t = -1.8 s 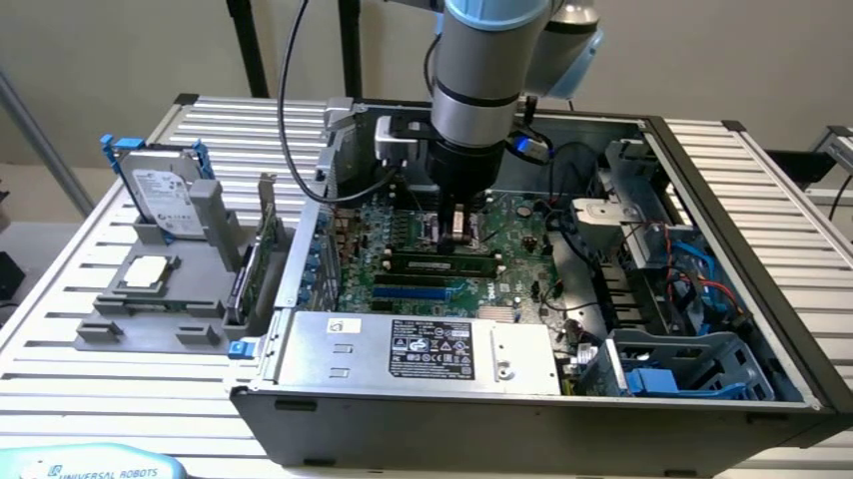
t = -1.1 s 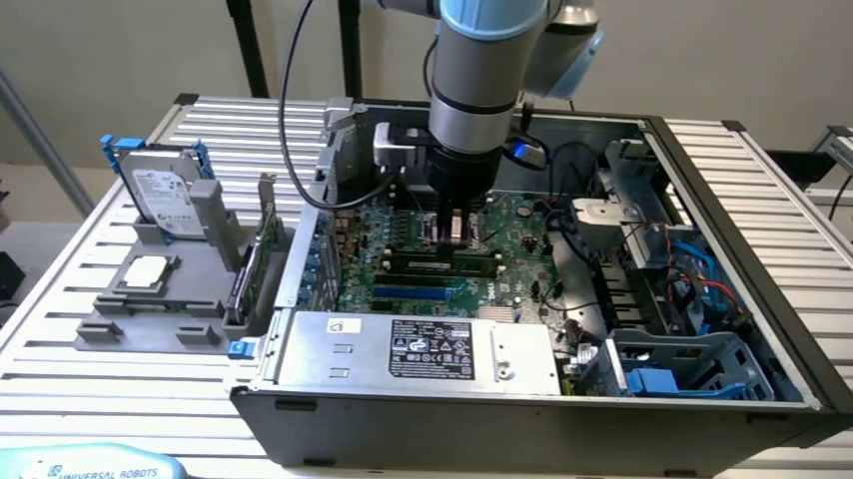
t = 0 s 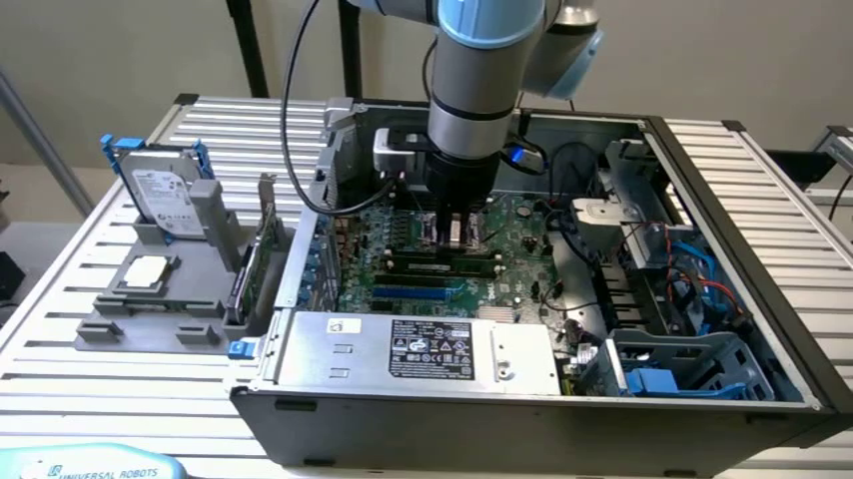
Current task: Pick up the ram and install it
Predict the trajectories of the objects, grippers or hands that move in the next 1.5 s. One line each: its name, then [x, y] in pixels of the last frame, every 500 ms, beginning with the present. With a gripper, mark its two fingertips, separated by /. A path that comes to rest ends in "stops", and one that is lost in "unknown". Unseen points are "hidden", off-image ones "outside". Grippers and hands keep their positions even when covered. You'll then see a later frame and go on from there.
gripper: [443, 259]/[443, 259] [444, 252]/[444, 252] [445, 242]/[445, 243] [445, 242]/[445, 242]

